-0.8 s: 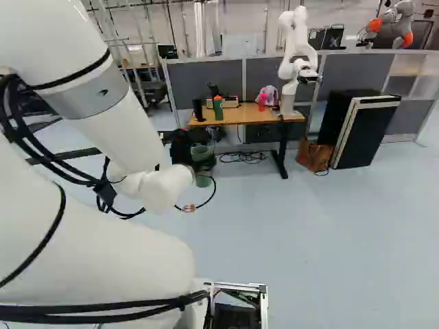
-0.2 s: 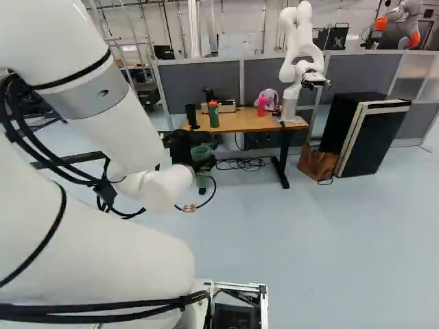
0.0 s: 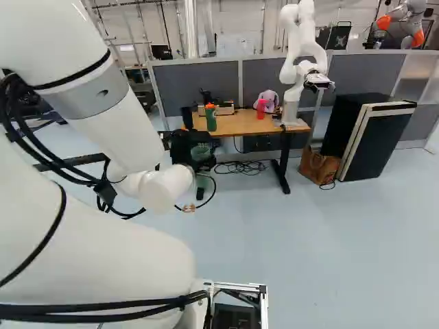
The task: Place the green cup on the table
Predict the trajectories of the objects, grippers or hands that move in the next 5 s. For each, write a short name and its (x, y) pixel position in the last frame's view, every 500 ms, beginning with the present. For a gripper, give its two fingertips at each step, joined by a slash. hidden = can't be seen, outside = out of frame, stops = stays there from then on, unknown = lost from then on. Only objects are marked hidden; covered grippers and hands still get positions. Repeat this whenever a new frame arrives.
green cup: (202, 167) (202, 167) (205, 163) (209, 155) (214, 145) (217, 136) (219, 131) (220, 128) (222, 128) (223, 129) (224, 132)
black robot gripper: (192, 158)/(214, 160) (192, 158)/(214, 160) (195, 155)/(216, 156) (200, 147)/(221, 148) (205, 137)/(224, 138) (208, 129)/(227, 130) (211, 124)/(229, 126) (213, 122)/(230, 123) (215, 122)/(231, 124) (216, 124)/(232, 125) (217, 126)/(233, 128)

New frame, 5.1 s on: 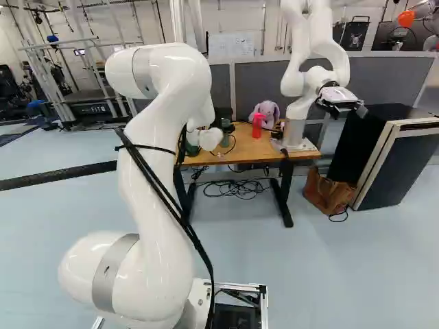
black robot gripper: (217, 127)/(233, 128) (212, 126)/(237, 127) (209, 126)/(235, 127) (205, 127)/(232, 129) (202, 130)/(229, 132) (200, 133)/(227, 135) (198, 135)/(226, 137) (196, 138)/(225, 140) (193, 144)/(224, 147) (190, 151)/(223, 155) (188, 156)/(222, 160)

